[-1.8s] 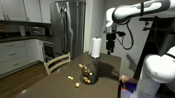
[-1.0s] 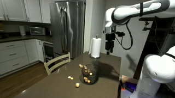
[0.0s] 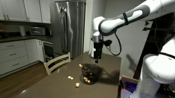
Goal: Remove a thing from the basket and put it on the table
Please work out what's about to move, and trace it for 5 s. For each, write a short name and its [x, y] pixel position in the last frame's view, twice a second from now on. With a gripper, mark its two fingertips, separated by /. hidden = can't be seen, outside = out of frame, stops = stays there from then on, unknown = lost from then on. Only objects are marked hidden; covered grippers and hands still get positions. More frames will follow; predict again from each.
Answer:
gripper: [100, 59]/[97, 63] [95, 63]/[91, 67] [93, 66]/[89, 71] [93, 69]/[89, 74] [91, 71]/[88, 76] [92, 71]/[88, 76] [93, 71]/[89, 76] [93, 72]/[90, 76] [93, 74]/[91, 77] [93, 74]/[91, 77] [93, 71]/[90, 76]

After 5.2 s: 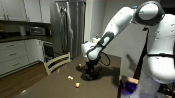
small round yellowish food piece: [88, 77] [88, 77] [88, 76] [88, 75] [88, 75] [89, 74] [89, 73] [90, 72] [92, 68] [91, 65] [88, 66]
gripper: [93, 70]/[90, 76] [93, 70]/[91, 75] [92, 70]/[91, 73] [93, 67]/[91, 72] [93, 69]/[91, 74] [93, 69]/[92, 73] [92, 70]/[92, 71] [92, 70]/[92, 70] [93, 67]/[93, 68] [92, 65]/[92, 65] [89, 64]/[88, 64]

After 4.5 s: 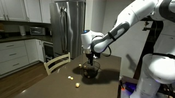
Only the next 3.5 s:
small round yellowish food piece: [91, 65] [88, 66] [84, 68] [81, 70] [79, 76] [76, 81] [75, 80] [74, 79]
gripper: [92, 65]/[92, 65] [88, 64]/[88, 64] [83, 64]/[83, 64] [81, 70]/[81, 70] [79, 74]/[79, 74] [77, 74]/[78, 76] [77, 72]/[78, 77] [77, 70]/[78, 77]

